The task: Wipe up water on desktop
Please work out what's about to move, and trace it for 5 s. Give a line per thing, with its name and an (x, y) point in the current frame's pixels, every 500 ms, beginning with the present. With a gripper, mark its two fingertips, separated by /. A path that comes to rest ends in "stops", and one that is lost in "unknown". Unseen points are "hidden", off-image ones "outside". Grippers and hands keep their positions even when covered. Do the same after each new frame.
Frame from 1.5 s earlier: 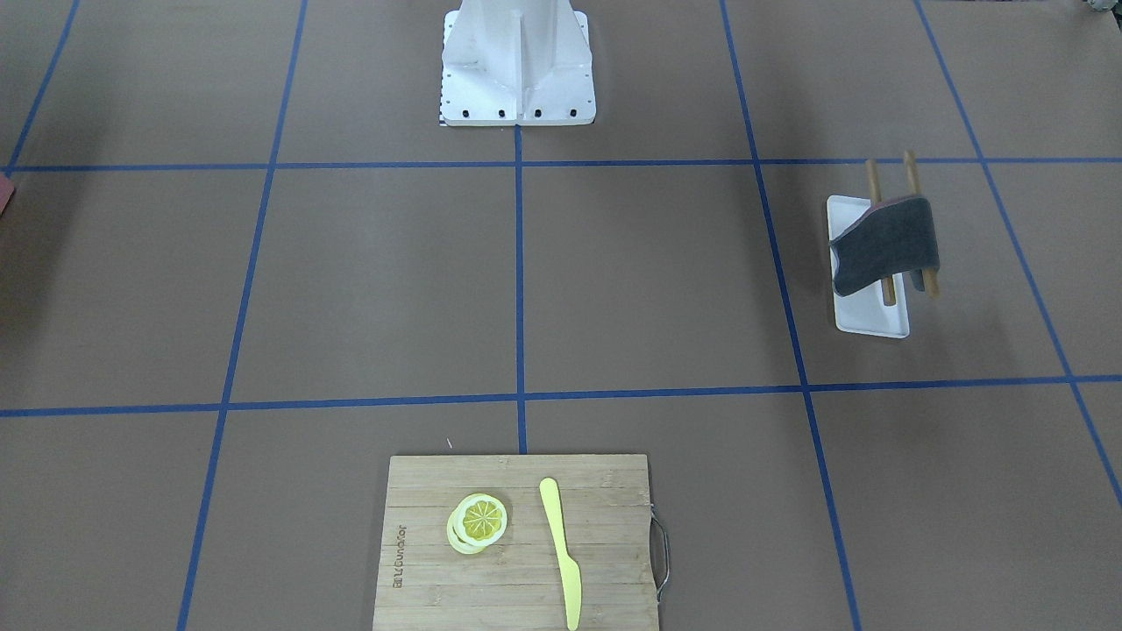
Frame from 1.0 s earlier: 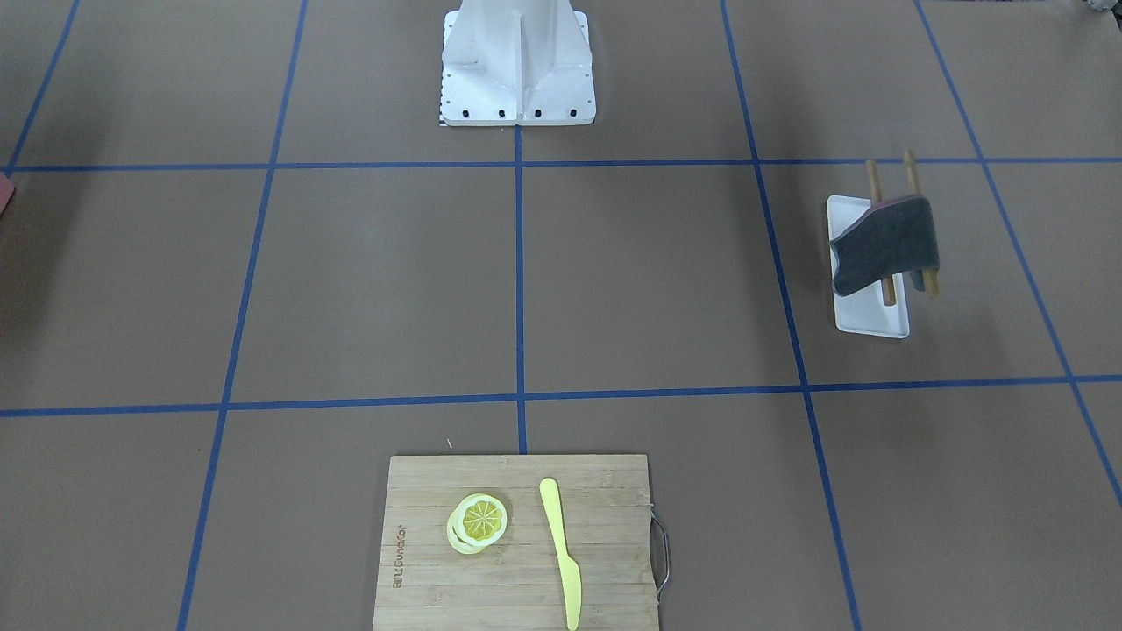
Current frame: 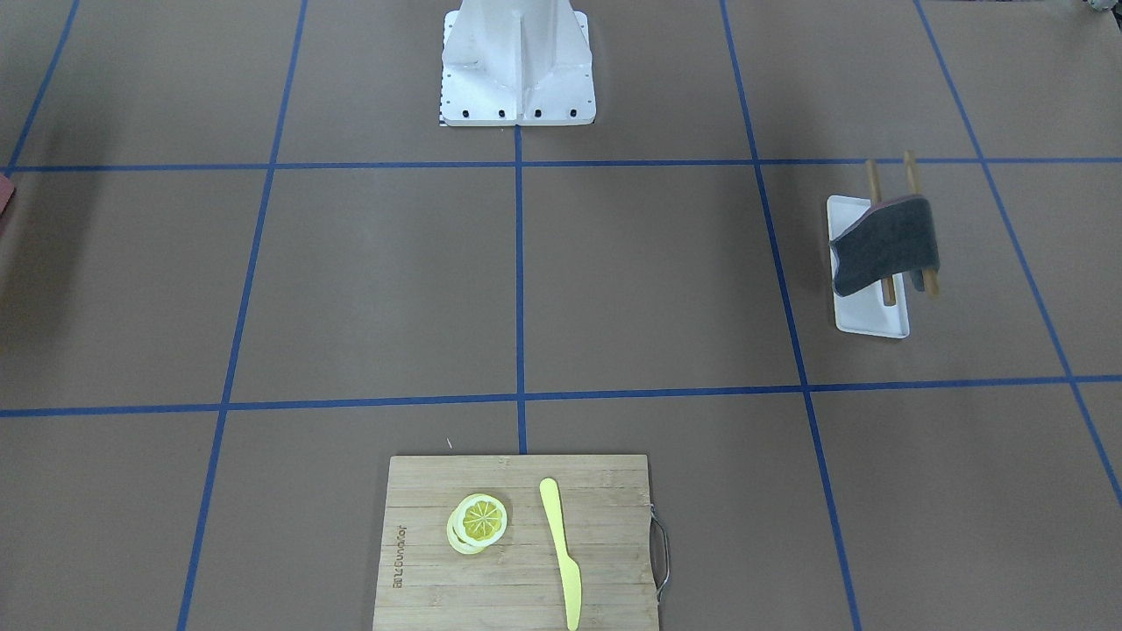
dark grey cloth: (885, 244) (885, 244) (885, 244) (885, 244) (885, 244) (885, 244) (883, 244) (882, 244) (888, 248) (887, 255) (854, 286)
robot's left gripper: outside outside outside (1114, 245)/(1049, 228) (991, 246)/(936, 227) (955, 250)/(915, 236) (935, 248)/(923, 244) (931, 247)/(921, 244) (928, 245)/(927, 245) (947, 251)/(945, 250) (939, 274)/(937, 274)

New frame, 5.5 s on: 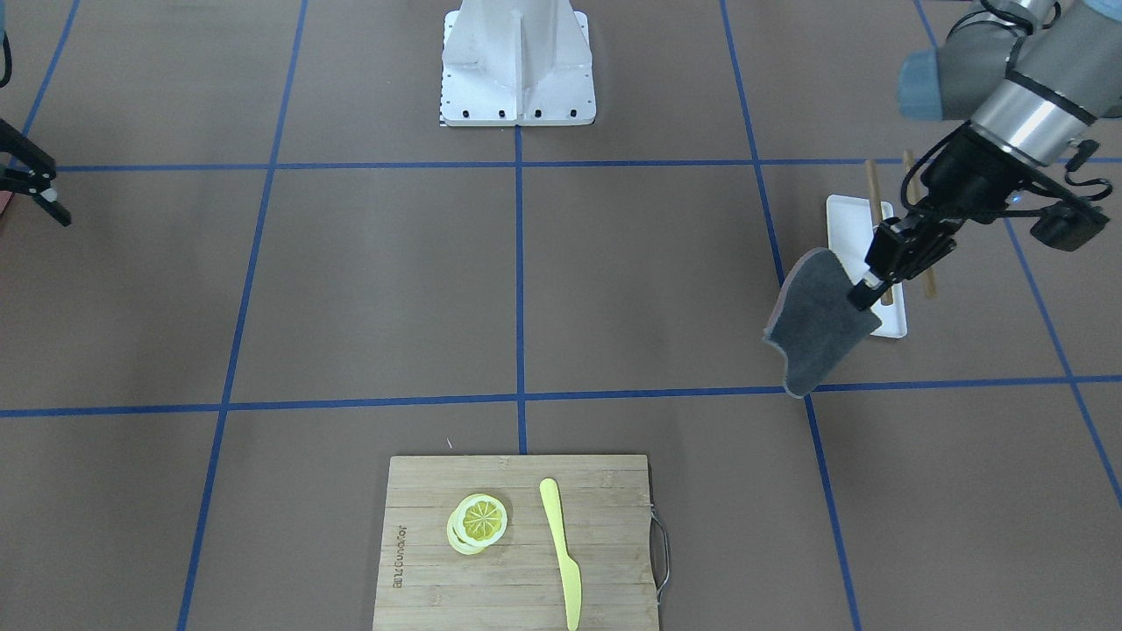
dark grey cloth: (819, 319) (705, 299) (590, 280) (498, 257) (476, 227) (454, 197) (449, 190) (442, 204) (432, 225) (422, 246) (367, 271)
robot's left gripper: (854, 303)/(853, 303) (697, 316)/(696, 316) (578, 276)/(576, 276) (521, 245)/(520, 245) (487, 208)/(485, 208) (469, 174)/(468, 174) (469, 171)/(468, 171) (470, 172)/(469, 172) (511, 187)/(499, 187) (596, 210)/(547, 203) (703, 243)/(639, 233)
robot's right gripper: (69, 221)/outside (190, 211)/(119, 265) (325, 229)/(264, 276) (413, 218)/(360, 257) (453, 203)/(405, 238) (454, 206)/(412, 236) (440, 223)/(424, 234) (429, 227)/(428, 228) (422, 232)/(420, 233) (403, 242)/(401, 243) (365, 262)/(362, 263)

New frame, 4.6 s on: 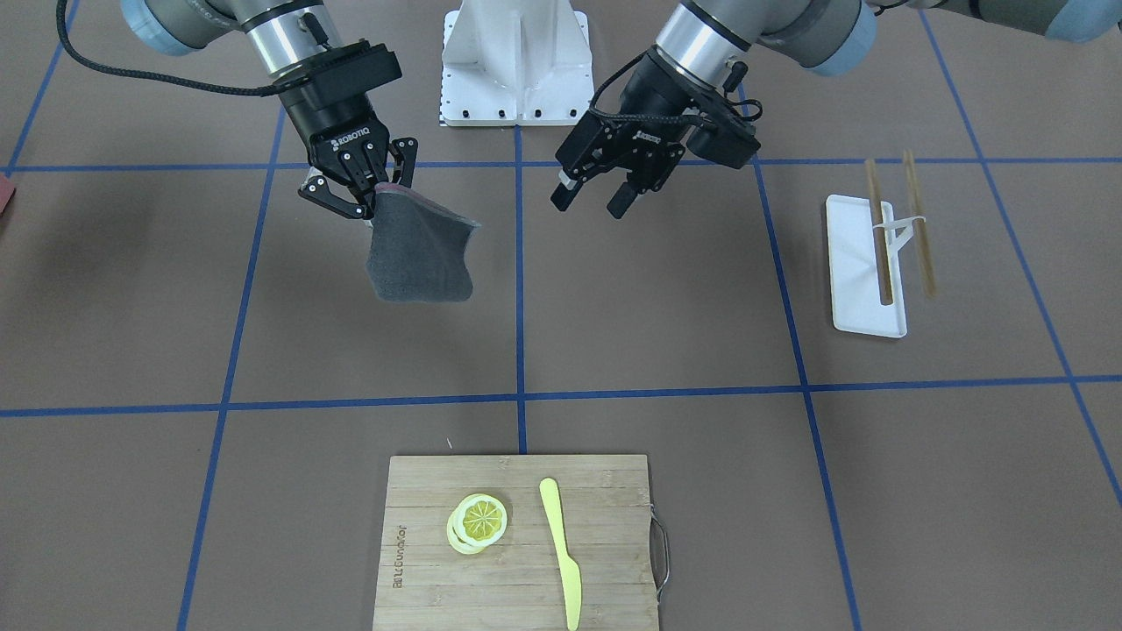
dark grey cloth: (421, 249) (359, 274) (298, 300) (240, 311) (185, 309) (130, 307) (82, 316) (92, 323) (200, 321) (308, 318) (281, 306)
robot's left gripper: (609, 214)/(556, 206) (716, 243)/(649, 233) (863, 244)/(783, 239) (1082, 240)/(992, 232) outside outside stops
robot's right gripper: (400, 243)/(398, 244) (358, 266)/(355, 267) (286, 295)/(283, 296) (215, 305)/(213, 306) (150, 304)/(148, 305) (101, 292)/(99, 292) (30, 270)/(28, 270) (57, 325)/(54, 325) (235, 329)/(233, 329) (372, 304)/(370, 304) (288, 300)/(287, 300)

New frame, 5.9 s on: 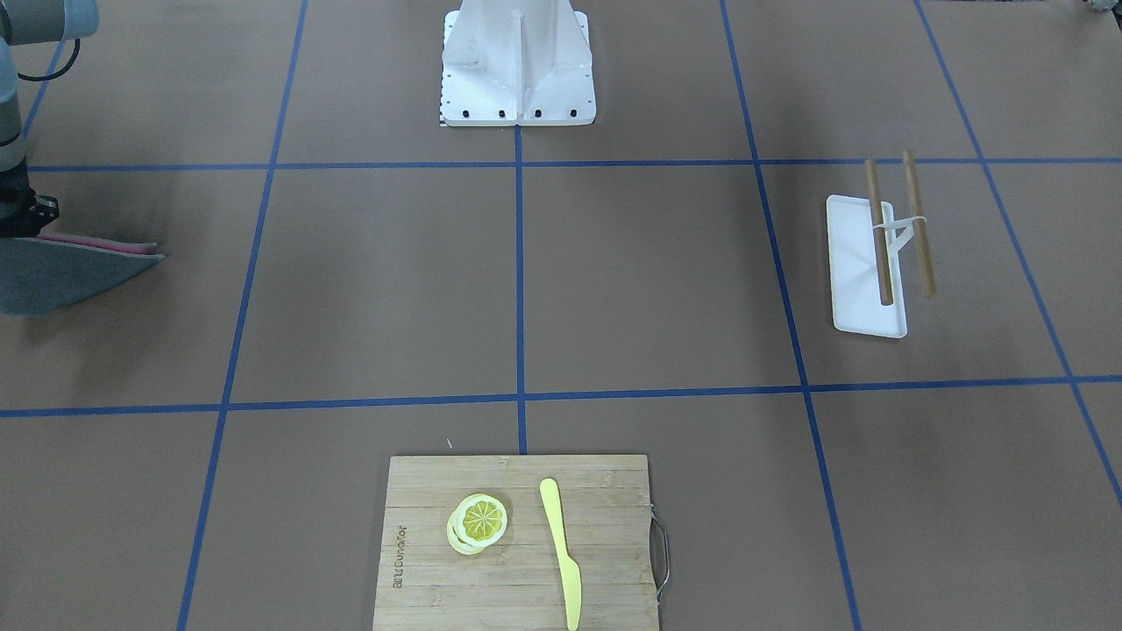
dark grey cloth: (65, 272) (156, 275) (248, 277) (364, 243) (268, 235) (164, 228) (117, 229) (134, 238) (254, 226) (360, 212) (263, 225)
robot's right gripper: (7, 249)/(5, 249) (110, 270)/(108, 270) (317, 250)/(315, 250) (376, 226)/(375, 226) (271, 220)/(269, 220) (122, 209)/(120, 209) (42, 204)/(40, 204) (118, 225)/(116, 225) (264, 221)/(262, 221) (412, 193)/(410, 193) (412, 193)/(410, 193)

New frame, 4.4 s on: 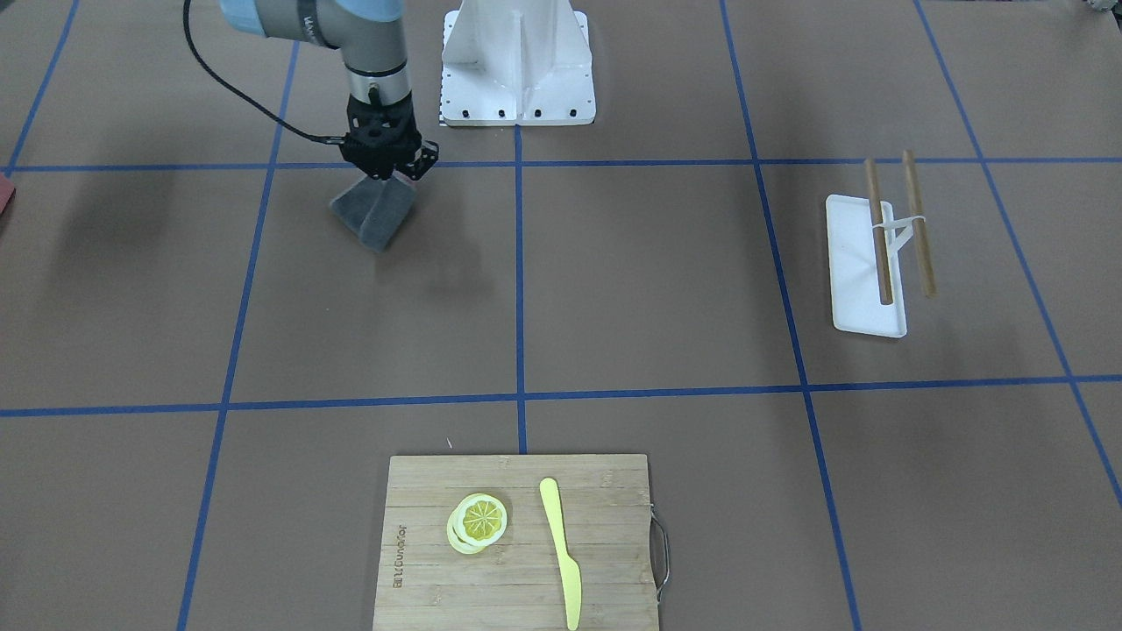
dark grey cloth: (375, 210) (278, 223) (181, 236) (85, 248) hidden hidden hidden hidden hidden hidden hidden
robot's right gripper: (398, 198)/(396, 198) (420, 190)/(418, 190) (307, 217)/(305, 217) (83, 215)/(81, 215) outside outside outside outside outside outside outside

